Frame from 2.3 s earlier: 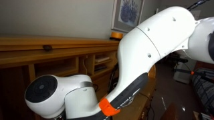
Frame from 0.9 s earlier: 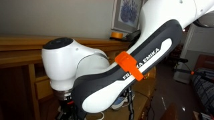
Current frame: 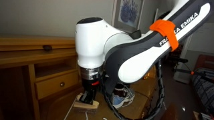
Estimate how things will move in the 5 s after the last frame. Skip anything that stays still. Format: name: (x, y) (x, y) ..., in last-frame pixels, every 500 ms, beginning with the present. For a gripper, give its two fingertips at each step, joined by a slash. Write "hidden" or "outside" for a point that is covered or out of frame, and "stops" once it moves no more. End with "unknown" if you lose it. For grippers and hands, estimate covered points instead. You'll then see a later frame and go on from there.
purple paperback book: (86, 107) (88, 109) (90, 111) (92, 113) (92, 114) (92, 115) hidden hidden hidden hidden hidden
white plastic hanger: (82, 117) (82, 117) (82, 117) (82, 117) (82, 117) (82, 117) (82, 118) (81, 118) (81, 118) (81, 118) (78, 119)
gripper: (93, 99)/(91, 103) (99, 98)/(97, 101) (100, 102)/(99, 105) (104, 109)/(102, 113) (97, 108)/outside (89, 108)/outside (85, 110)/outside (85, 111)/outside (86, 111)/outside (85, 114)/outside (83, 118)/(82, 118)

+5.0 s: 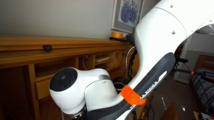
purple paperback book: hidden hidden hidden hidden (86, 116) (86, 114) (87, 113) (87, 112) stops
gripper: (83, 118)/(82, 118) (85, 115)/(82, 119) (92, 108)/outside (99, 110)/outside (102, 109)/outside (102, 109)/outside (96, 111)/outside (93, 112)/(90, 118) (93, 110)/(90, 115) (90, 104)/(86, 109) (93, 100)/(89, 105)

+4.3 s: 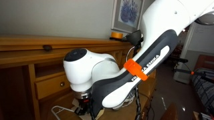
gripper: (91, 107)/(88, 111) (90, 99)/(87, 103) (98, 103)/(90, 115) (95, 105)/outside (96, 106)/outside (96, 102)/(88, 117) (97, 101)/(89, 115) (98, 99)/(91, 113) (99, 98)/(92, 111) (100, 96)/(93, 110) (100, 94)/(93, 108)

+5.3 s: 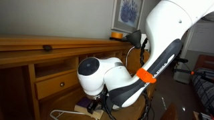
purple paperback book: (89, 108) (90, 108) (90, 108) (90, 108) (90, 108) (90, 108) (90, 108) (89, 107) (88, 105) (86, 103) (83, 102)
gripper: (101, 95)/(94, 108) (102, 95)/(96, 109) (102, 99)/(96, 113) (104, 98)/(98, 112) (105, 96)/(99, 110) (105, 94)/(99, 108) (105, 95)/(98, 108) (104, 95)/(97, 107) (101, 98)/(97, 104) (97, 100)/(97, 101) (95, 98)/(95, 98)

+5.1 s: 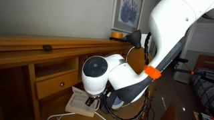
purple paperback book: (83, 102) (83, 104) (86, 102) (88, 100) (90, 90) (96, 84) (104, 80) (111, 77) (115, 74) (119, 72) (118, 70)
gripper: (95, 97)/(94, 98) (96, 90)/(96, 90) (99, 86)/(99, 86) (101, 83)/(101, 83) (104, 74)/(104, 74) (112, 68)/(112, 68) (120, 68)/(120, 68) (126, 65)/(126, 65) (132, 62)/(132, 62) (134, 62)/(134, 62) (133, 61)/(132, 61)

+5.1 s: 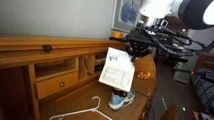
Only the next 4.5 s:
purple paperback book: (117, 70) (117, 72) (114, 72) (115, 73) (118, 74) (120, 76) (121, 78) (121, 79) (120, 79) (119, 79)
gripper: (132, 61)/(132, 61) (132, 62)/(131, 62) (129, 62)/(129, 62) (129, 64)/(129, 64) (132, 65)/(132, 65) (135, 65)/(134, 65) (134, 68)/(134, 68) (134, 69)/(133, 69) (132, 69)/(132, 69) (131, 71)/(131, 71)

